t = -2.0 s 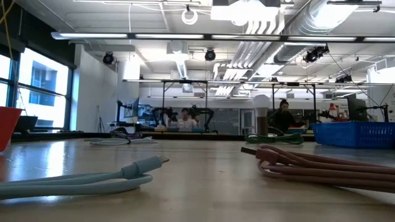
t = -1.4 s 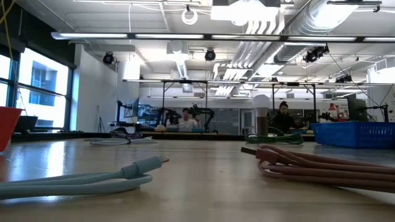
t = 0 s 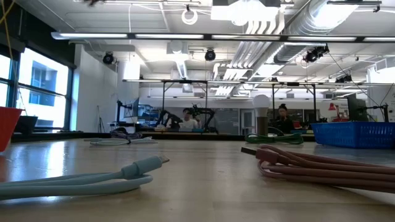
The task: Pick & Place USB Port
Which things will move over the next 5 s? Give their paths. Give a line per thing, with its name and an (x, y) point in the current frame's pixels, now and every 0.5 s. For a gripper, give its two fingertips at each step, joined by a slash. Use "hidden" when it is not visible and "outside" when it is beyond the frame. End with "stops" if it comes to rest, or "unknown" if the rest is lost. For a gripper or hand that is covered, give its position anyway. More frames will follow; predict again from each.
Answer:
reddish-brown coiled USB cable: (94, 1) (36, 2) hidden hidden hidden hidden (4, 99) stops
robot's left gripper: outside outside outside outside outside outside outside (68, 27)/(63, 24) (118, 34)/(123, 39) (131, 79)/(140, 80) (129, 113)/(136, 116)

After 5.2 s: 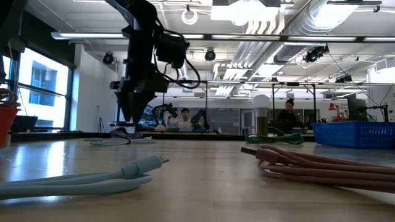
light blue coiled USB cable: (122, 141) (122, 141) (122, 141) (127, 141) (157, 82) hidden hidden (233, 2) (245, 11) (265, 27) (296, 44)
robot's left gripper: (128, 119)/(136, 121) (125, 129)/(132, 132) (127, 138)/(132, 141) (133, 140)/(133, 140) (168, 79)/(168, 79) outside outside outside outside outside outside
robot's right gripper: outside outside outside outside outside outside outside outside outside outside (293, 37)/(293, 37)

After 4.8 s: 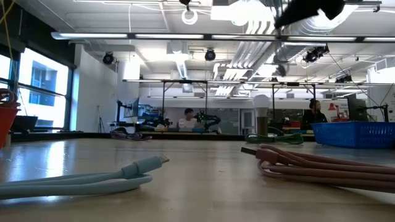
light blue coiled USB cable: (276, 36) (318, 60) (336, 93) (349, 109) (338, 128) stops
robot's left gripper: outside outside outside outside outside outside outside (219, 6)/(219, 1) stops
robot's right gripper: (274, 24)/(274, 24) (315, 47)/(315, 47) (330, 89)/(330, 89) (353, 100)/(353, 100) (343, 103)/(346, 103) (302, 92)/(304, 94) (288, 115)/(288, 114) (278, 126)/(278, 125) (280, 134)/(281, 132) (281, 135)/(282, 134) (285, 146)/(285, 145)

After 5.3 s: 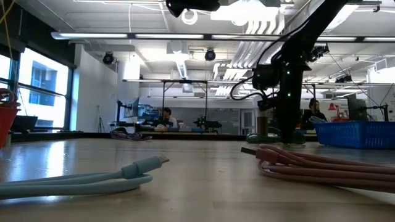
green coiled USB cable: (276, 139) (283, 101) (287, 67) (290, 33) (293, 6) (292, 7) (290, 9) (250, 19) (141, 21) hidden hidden
robot's left gripper: (218, 5)/outside (216, 8)/(216, 2) (221, 1)/outside outside outside outside outside outside outside outside outside
robot's right gripper: (288, 141)/(288, 141) (293, 111)/(293, 111) (291, 35)/(290, 35) outside outside outside outside/(271, 0) outside outside outside outside

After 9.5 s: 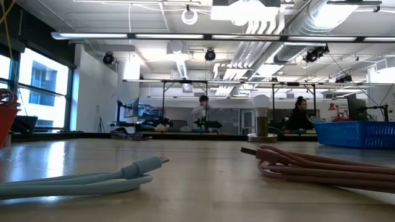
pink coiled USB cable: (326, 169) (326, 169) (326, 169) (326, 169) (326, 169) (326, 169) (325, 170) (318, 170) (312, 168) hidden hidden
robot's right gripper: outside (324, 14)/(301, 29) outside (358, 13)/(324, 43) (374, 94)/(343, 102) (385, 166)/(362, 161) outside/(370, 201) outside/(362, 217) (314, 146)/(313, 146) outside outside

